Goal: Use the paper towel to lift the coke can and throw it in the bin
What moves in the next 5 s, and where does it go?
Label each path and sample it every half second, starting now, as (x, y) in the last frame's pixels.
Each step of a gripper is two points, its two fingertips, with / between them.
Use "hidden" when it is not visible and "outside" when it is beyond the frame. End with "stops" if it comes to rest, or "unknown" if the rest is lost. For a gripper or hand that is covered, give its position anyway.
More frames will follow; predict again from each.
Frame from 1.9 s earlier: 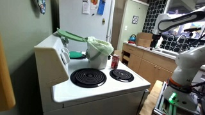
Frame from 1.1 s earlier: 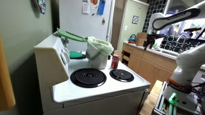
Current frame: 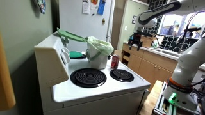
white paper towel: (114, 63) (114, 63) (114, 63) (114, 63) (114, 63) (114, 62) (115, 60) (116, 54) (118, 46) (119, 48) (118, 52)
gripper: (137, 51)/(130, 50) (131, 57)/(124, 54) (129, 58)/(121, 55) (124, 62)/(116, 60) (120, 63)/(112, 60) (117, 64)/(113, 63) (116, 61)/(116, 61) (118, 53)/(118, 53) (120, 44)/(120, 44) (121, 47)/(121, 46) (120, 52)/(119, 52)

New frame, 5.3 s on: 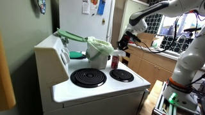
white paper towel: (118, 53) (117, 53) (116, 53) (116, 54) (117, 54) (115, 54) (114, 54) (114, 54) (113, 54) (113, 55) (112, 56)
gripper: (119, 54)/(119, 54) (117, 52)/(117, 52) (116, 54)/(116, 54) (117, 55)/(116, 55) (117, 55)/(117, 55) (115, 55)/(115, 55) (114, 55)/(114, 55) (114, 55)/(114, 55) (114, 55)/(114, 55) (116, 55)/(112, 54) (117, 53)/(111, 53)

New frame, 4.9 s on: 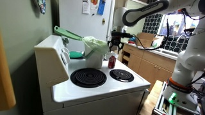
gripper: (118, 54)/(110, 53) (116, 52)/(112, 52) (113, 52)/(113, 52) (114, 54)/(114, 54) (112, 55)/(112, 55) (113, 55)/(113, 55) (115, 55)/(114, 54) (116, 52)/(112, 51) (114, 52)/(114, 52) stops

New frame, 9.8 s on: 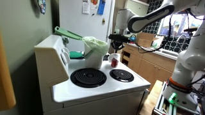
red coke can: (115, 61) (115, 61) (115, 61) (115, 61) (115, 61) (115, 61) (115, 61) (114, 61) (116, 57) (117, 51) (117, 43)
white paper towel: (114, 57) (114, 57) (114, 57) (114, 57) (114, 57) (114, 58) (114, 58) (114, 58) (115, 54) (117, 48) (117, 39)
gripper: (116, 53)/(116, 53) (118, 51)/(114, 50) (122, 51)/(114, 50) (121, 52)/(114, 52) (120, 54)/(115, 55) (119, 56)/(116, 57) (117, 56)/(115, 57) (116, 58)/(115, 59) (117, 55)/(115, 56) (121, 48)/(117, 49) (120, 40)/(117, 40)

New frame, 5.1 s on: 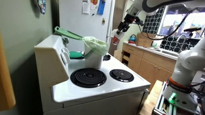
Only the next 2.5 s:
red coke can: (117, 39) (110, 29) (105, 35) (101, 41) (96, 54) hidden
white paper towel: (117, 34) (111, 25) (106, 31) (102, 36) (100, 42) hidden
gripper: (121, 35)/(117, 35) (114, 28)/(111, 25) (109, 34)/(106, 31) (104, 38)/(102, 35) (102, 32)/(99, 27) (107, 27)/(104, 22)

